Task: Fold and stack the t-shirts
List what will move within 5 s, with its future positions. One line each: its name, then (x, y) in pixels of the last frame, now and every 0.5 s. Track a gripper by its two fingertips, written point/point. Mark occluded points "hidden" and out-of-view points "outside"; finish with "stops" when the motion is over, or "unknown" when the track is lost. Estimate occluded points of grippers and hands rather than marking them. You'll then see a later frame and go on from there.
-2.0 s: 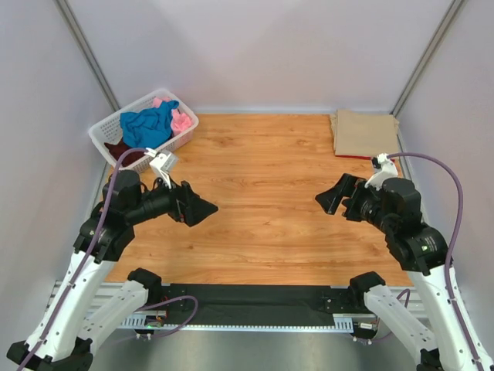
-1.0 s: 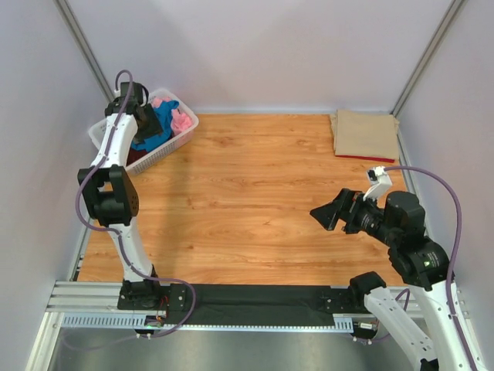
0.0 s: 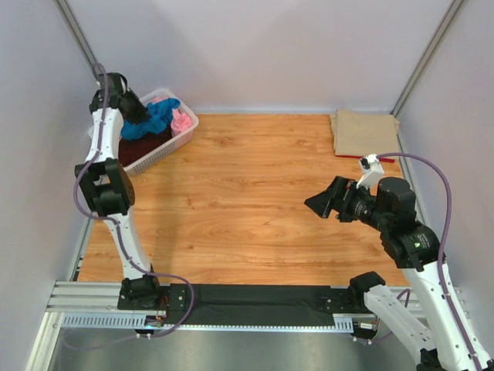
blue t-shirt: (150, 119) (189, 105) (220, 177) (220, 177) (223, 178) (245, 182) (273, 195) (283, 203) (287, 208) (286, 211) (285, 213)
robot's left gripper: (151, 115)/(151, 115) (191, 103)/(191, 103) (218, 240)/(229, 239) (181, 195)/(195, 187) (188, 202)/(200, 196) (184, 193)/(198, 188) (209, 205)/(223, 201) (214, 185)/(230, 181) (222, 189)/(229, 188) (221, 198)/(221, 198) (220, 202)/(220, 202)
robot's right gripper: (305, 201)/(326, 202) (309, 202)/(330, 204) (301, 215)/(321, 220) (281, 194)/(298, 199) (275, 188)/(275, 188) (289, 176)/(289, 176) (301, 191)/(301, 191) (324, 178)/(324, 178) (332, 195)/(340, 201) (326, 218)/(334, 225) (325, 220)/(328, 225)

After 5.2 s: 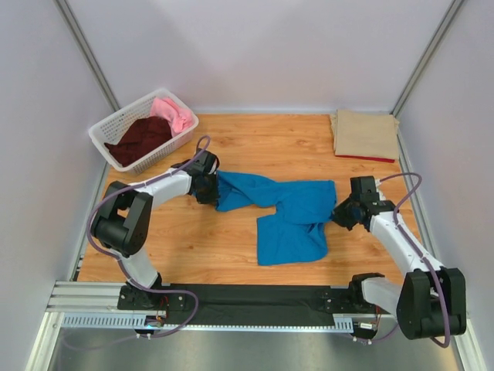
blue t-shirt: (284, 213) (278, 215) (275, 216) (274, 216) (274, 216) (274, 216) (272, 204) (270, 188) (281, 200) (286, 222) (270, 212)
robot's left gripper: (217, 203)/(217, 203) (192, 208)/(193, 208) (190, 201)/(202, 199) (187, 208)/(195, 204) (187, 211)/(193, 206) (187, 209)/(192, 205) (189, 206)/(189, 206) (152, 129)/(152, 129) (106, 147)/(106, 147) (111, 162)/(111, 162) (158, 163)/(158, 163)
robot's right gripper: (331, 217)/(331, 217) (357, 182)/(357, 182) (349, 185)/(349, 185) (344, 190)/(344, 190) (342, 191)/(342, 191) (342, 191)/(342, 191) (342, 191)/(342, 191) (377, 135)/(377, 135) (455, 145)/(455, 145) outside (344, 119)/(344, 119)

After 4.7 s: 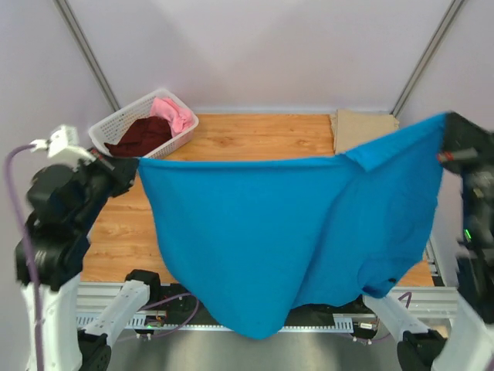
blue t-shirt: (286, 226) (263, 204) (257, 191) (262, 189) (266, 214) (263, 229) (254, 207) (253, 203) (252, 206) stops
robot's left gripper: (137, 157)/(137, 157) (156, 158)/(156, 158) (163, 157)/(163, 157) (128, 132)/(128, 132) (67, 175)/(67, 175) (122, 145)/(122, 145) (160, 155)/(160, 155) (159, 151)/(159, 151) (159, 153)/(159, 153) (162, 168)/(162, 168) (160, 177)/(160, 177)
robot's right gripper: (449, 109)/(449, 109) (328, 123)/(328, 123) (326, 122)/(326, 122) (371, 98)/(371, 98) (470, 166)/(470, 166) (379, 96)/(379, 96) (320, 125)/(320, 125) (314, 125)/(314, 125) (333, 141)/(333, 141) (332, 181)/(332, 181) (327, 196)/(327, 196)

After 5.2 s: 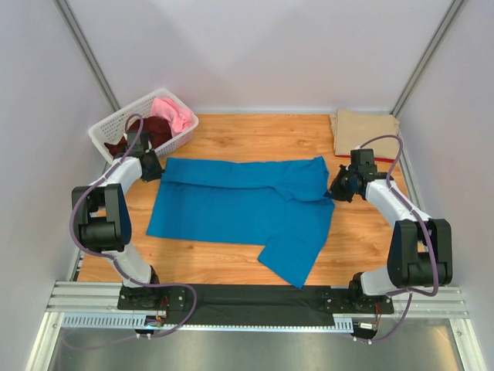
robot's left gripper: (159, 177)/(159, 177) (157, 183)/(157, 183) (150, 180)/(156, 177) (174, 207)/(180, 203) (171, 216)/(175, 214) (166, 173)/(177, 167) (161, 173)/(173, 169) stops
robot's right gripper: (325, 195)/(325, 195) (319, 208)/(319, 208) (322, 204)/(327, 208) (319, 210)/(324, 213) (331, 211)/(336, 214) (287, 203)/(290, 202) (284, 203)/(288, 202) (287, 202)/(290, 201) (289, 200)/(291, 199) (289, 197)/(289, 197) (288, 201)/(288, 201)

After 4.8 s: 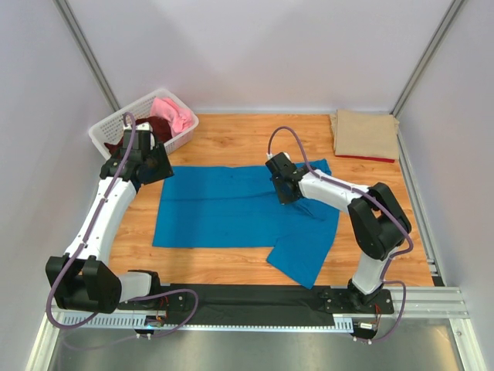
robot's left gripper: (159, 175)/(172, 171) (159, 176)/(171, 171) (171, 177)/(183, 172) (186, 173)/(196, 169) (186, 179)/(196, 175) (182, 177)/(192, 174) (171, 164)/(183, 160) (164, 193)/(175, 187) (154, 212)/(163, 202) (149, 217)/(157, 206) (150, 233)/(155, 222)
robot's right gripper: (288, 200)/(288, 200) (286, 210)/(286, 210) (293, 191)/(301, 191) (320, 157)/(326, 159) (326, 163)/(326, 163) (332, 165)/(334, 166) (334, 174)/(340, 178) (301, 251)/(310, 250) (302, 283)/(312, 280) (306, 290)/(314, 288) (310, 288)/(310, 288)

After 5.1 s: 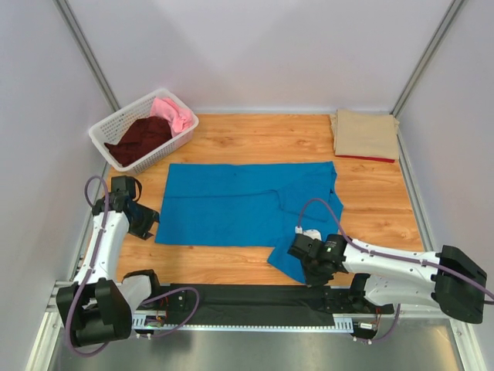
blue t-shirt: (259, 210) (258, 209) (257, 208) (253, 204) (251, 199) (249, 202) (249, 202) (253, 195) stops
robot's left gripper: (152, 234)/(157, 223) (158, 247)/(163, 236) (158, 241)/(159, 239) (156, 226)/(156, 226) (157, 219)/(157, 219) (160, 233)/(160, 233) (160, 229)/(160, 229) (161, 220)/(161, 220) (167, 205)/(167, 205) (166, 209)/(166, 209) (166, 201)/(166, 201)
robot's right gripper: (310, 287)/(310, 287) (307, 277)/(307, 277) (310, 273)/(310, 273) (315, 238)/(315, 238) (327, 209)/(327, 209) (333, 220)/(333, 220) (330, 215)/(330, 215) (338, 195)/(338, 195) (333, 184)/(333, 184) (336, 178)/(336, 178) (333, 177)/(333, 177)

